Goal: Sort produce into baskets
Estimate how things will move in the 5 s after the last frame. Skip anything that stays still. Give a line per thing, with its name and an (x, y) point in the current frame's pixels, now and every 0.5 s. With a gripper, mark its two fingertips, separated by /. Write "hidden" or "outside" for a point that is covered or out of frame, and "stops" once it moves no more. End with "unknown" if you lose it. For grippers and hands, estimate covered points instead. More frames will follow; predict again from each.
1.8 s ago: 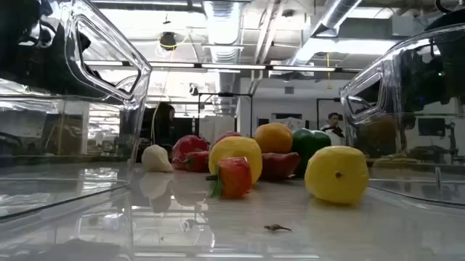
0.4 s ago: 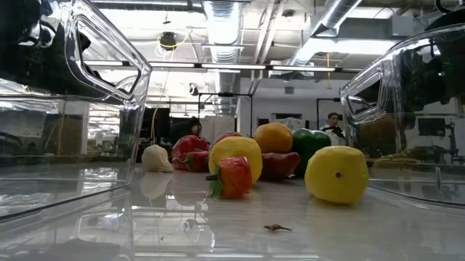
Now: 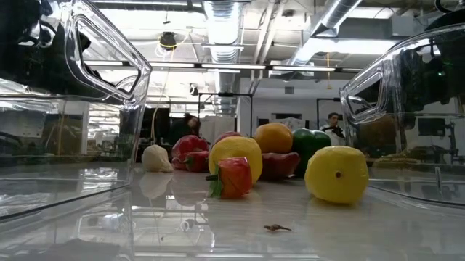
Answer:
orange: (273, 139) (273, 139) (273, 139) (273, 139) (273, 139) (273, 139) (273, 139) (273, 139) (268, 139) (269, 112) (342, 75)
robot's left gripper: (129, 97)/(127, 97) (129, 97)/(127, 97) (129, 97)/(127, 97) (129, 97)/(128, 93) (130, 89)/(132, 81) (132, 39)/(130, 24) (139, 37)/(139, 24) (140, 37)/(141, 20) (141, 42)/(141, 24) stops
robot's right gripper: (351, 104)/(354, 117) (351, 104)/(354, 117) (351, 104)/(354, 117) (351, 104)/(354, 117) (350, 100)/(353, 114) (339, 76)/(338, 90) (292, 90)/(289, 96) (260, 104)/(260, 110) (273, 152)/(273, 148) (270, 143)/(269, 140) (365, 45)/(347, 60)

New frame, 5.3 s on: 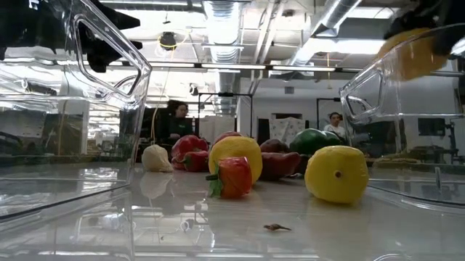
orange: (411, 55) (464, 159) stops
dark red mango: (275, 153) (275, 153) (275, 153) (274, 153) (275, 139) (311, 77) (401, 61) (419, 151) (412, 152) stops
robot's left gripper: (142, 45)/(141, 25) (142, 45)/(141, 25) (142, 46)/(141, 25) (143, 49)/(142, 29) (143, 53)/(142, 34) stops
robot's right gripper: (437, 56)/(407, 76) (384, 61)/(369, 81) (291, 96)/(294, 99) (270, 148)/(277, 146) (262, 158)/(267, 155) (318, 68)/(306, 88) (419, 40)/(382, 77) (347, 62)/(335, 81) (310, 121)/(306, 127) (315, 152)/(308, 151) (306, 128)/(302, 130)

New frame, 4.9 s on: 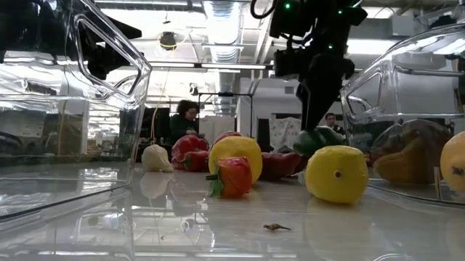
green bell pepper: (319, 148) (327, 151) (327, 151) (323, 150) (312, 149) (301, 148) (281, 146) (272, 148) (277, 150) stops
large red tomato: (230, 151) (230, 151) (230, 151) (230, 151) (229, 151) (228, 151) (202, 151) (176, 151) (179, 150) (184, 150) (188, 150)
green lime: hidden hidden hidden hidden hidden hidden (208, 160) (193, 161) stops
robot's right gripper: (307, 130)/(303, 131) (320, 106)/(310, 108) (352, 117)/(319, 111) (358, 132)/(317, 127) (344, 146)/(305, 138) (327, 151)/(293, 140) (293, 138)/(265, 120) (249, 83)/(232, 64) (274, 114)/(255, 102) (293, 157)/(265, 143) (290, 152)/(265, 140)

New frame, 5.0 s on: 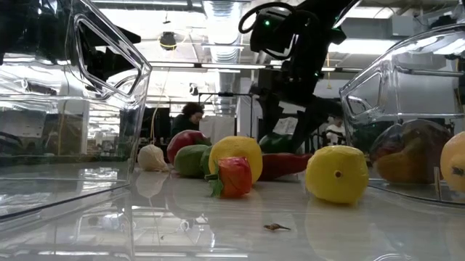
white garlic bulb: (152, 158) (152, 158) (152, 158) (152, 158) (152, 158) (152, 158) (152, 158) (152, 158) (156, 145) (125, 138) (69, 140)
large red tomato: (188, 150) (188, 150) (188, 150) (188, 150) (188, 150) (188, 150) (188, 150) (188, 150) (192, 150) (184, 151) (167, 152)
robot's left gripper: (143, 62)/(141, 41) (143, 62)/(141, 41) (143, 62)/(141, 41) (143, 60)/(142, 40) (143, 62)/(142, 42) (145, 89)/(144, 79) (161, 129)/(157, 129) (159, 158)/(152, 163) (162, 162)/(158, 164) (152, 104)/(145, 92) (115, 82)/(92, 51)
robot's right gripper: (290, 152)/(265, 140) (258, 105)/(237, 92) outside outside outside (272, 30)/(264, 39) (302, 50)/(297, 57) (301, 52)/(295, 59) (301, 50)/(294, 57) (301, 49)/(294, 55) (300, 46)/(293, 52)

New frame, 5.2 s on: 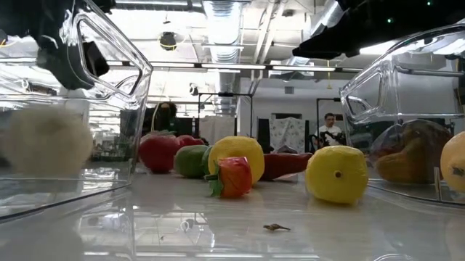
white garlic bulb: (47, 141) (28, 150) (22, 155) stops
large red tomato: (161, 152) (162, 152) (161, 152) (160, 152) (155, 152) (147, 152) (140, 152) (121, 152) (192, 109) (263, 67) (335, 74)
robot's left gripper: (98, 86)/(57, 33) (160, 109)/(161, 103) (171, 127)/(174, 129) (173, 149)/(174, 159) (182, 137)/(182, 141) (187, 123)/(188, 127) (159, 153)/(156, 164) (149, 159)/(142, 169) (190, 127)/(188, 132) (281, 71)/(287, 67) (382, 26)/(403, 6)
robot's right gripper: (298, 48)/(292, 53) (297, 48)/(291, 55) (298, 47)/(292, 55) (298, 47)/(292, 55) (298, 48)/(292, 55) (298, 48)/(292, 55) (298, 47)/(292, 55) (298, 46)/(292, 54) (300, 38)/(295, 46) (315, 17)/(311, 28) outside/(335, 13)

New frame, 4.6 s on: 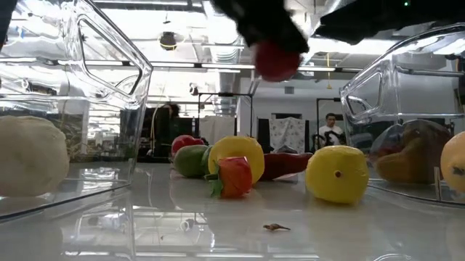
large red tomato: (277, 59) (349, 77) (407, 108) (429, 141) (430, 147) stops
long red chili pepper: hidden hidden hidden hidden hidden hidden hidden hidden hidden (251, 141) (195, 58)
robot's left gripper: (303, 60)/(310, 54) (396, 33)/(419, 14) (396, 44)/(430, 20) (300, 51)/(311, 40) (237, 63)/(246, 55) (204, 56)/(211, 48) (192, 51)/(201, 41) (192, 52)/(201, 41) (192, 51)/(200, 42) (187, 42)/(194, 31) (174, 9)/outside
robot's right gripper: (319, 20)/(316, 30) (342, 1)/(337, 15) (338, 10)/(333, 24) (312, 63)/(314, 70) (284, 139)/(292, 139) (280, 160)/(290, 157) (281, 159)/(290, 157) (287, 164)/(291, 163) (287, 165)/(289, 164) (272, 140)/(273, 140) (227, 68)/(227, 71)

